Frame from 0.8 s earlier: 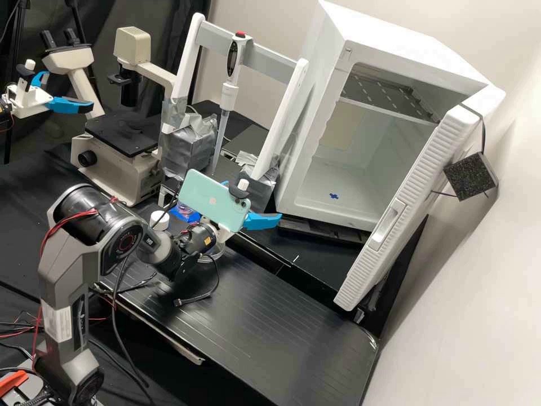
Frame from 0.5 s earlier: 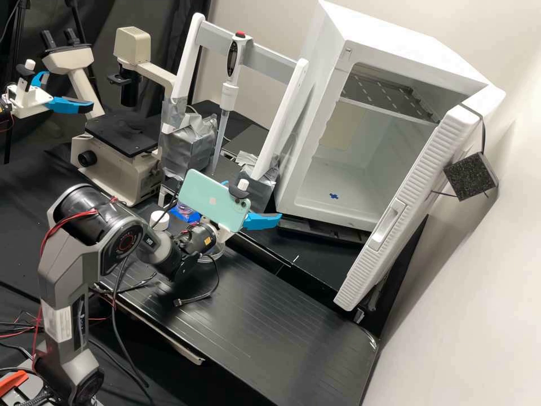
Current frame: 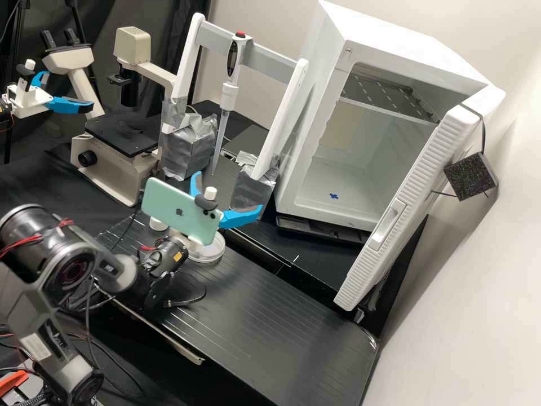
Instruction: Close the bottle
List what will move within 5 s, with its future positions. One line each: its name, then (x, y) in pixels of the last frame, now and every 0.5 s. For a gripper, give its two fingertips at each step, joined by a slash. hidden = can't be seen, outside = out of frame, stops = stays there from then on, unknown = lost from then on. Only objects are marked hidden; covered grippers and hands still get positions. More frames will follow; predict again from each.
white bottle cap: (159, 220) (159, 220) (159, 220) (159, 220) (159, 220) (160, 219) (160, 218) (161, 218) (165, 202) (181, 186) (185, 185)
robot's right gripper: (258, 209)/(198, 175) (177, 186)/(101, 180) (191, 209)/(121, 198) (168, 206)/(150, 203) (174, 206)/(157, 202) (175, 206)/(158, 202) (175, 207)/(157, 203) (175, 207)/(157, 203) (179, 199)/(162, 194) (198, 176)/(182, 171) (196, 182)/(180, 177)

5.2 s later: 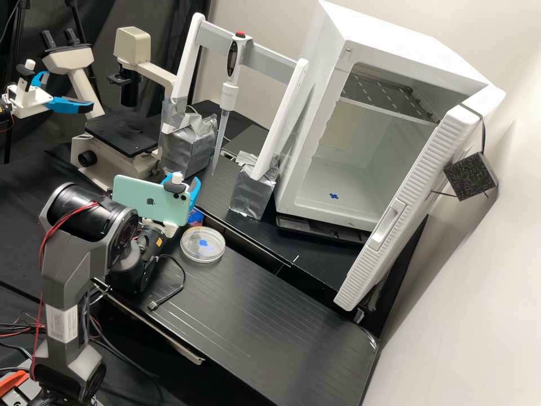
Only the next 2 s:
white bottle cap: (182, 186) (187, 190) (186, 196) stops
robot's right gripper: (195, 182)/(179, 178) (201, 186)/(186, 181) (221, 199)/(159, 179) (220, 202)/(157, 182) (236, 209)/(171, 178)

